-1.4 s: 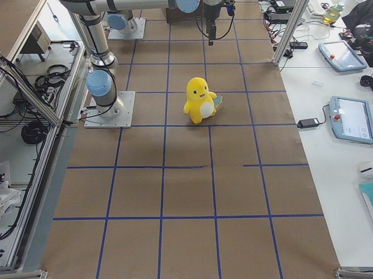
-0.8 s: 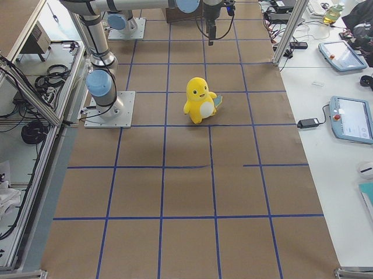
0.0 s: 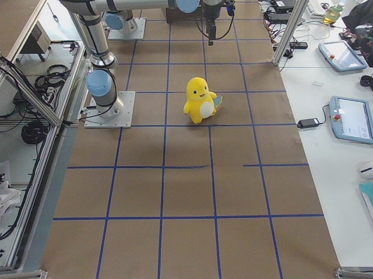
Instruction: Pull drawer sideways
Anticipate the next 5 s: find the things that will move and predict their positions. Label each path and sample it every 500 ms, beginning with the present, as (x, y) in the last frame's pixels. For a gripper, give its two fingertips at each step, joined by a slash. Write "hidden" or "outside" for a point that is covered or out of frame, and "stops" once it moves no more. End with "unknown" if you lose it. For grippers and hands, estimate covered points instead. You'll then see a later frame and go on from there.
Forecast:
robot's left gripper: (199, 5)/(200, 13) (191, 10)/(193, 20) (185, 6)/(185, 18) outside/(185, 11) outside/(187, 8) outside/(188, 7) outside/(189, 6) outside/(189, 6) stops

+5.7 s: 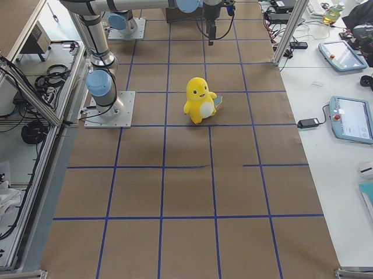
robot's left gripper: outside/(190, 1) outside/(190, 1) outside/(190, 1) outside/(190, 2) (193, 0)/(192, 3) (193, 3)/(193, 6) (193, 5)/(192, 8) (193, 5)/(193, 8) stops

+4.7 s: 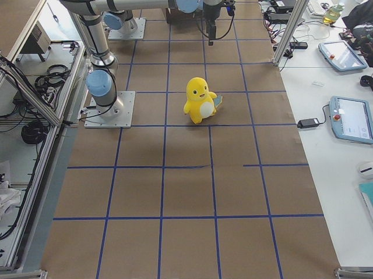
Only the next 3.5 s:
robot's left gripper: (194, 6)/(194, 10) (196, 3)/(195, 12) (197, 9)/(196, 18) (196, 4)/(195, 11) outside outside outside outside

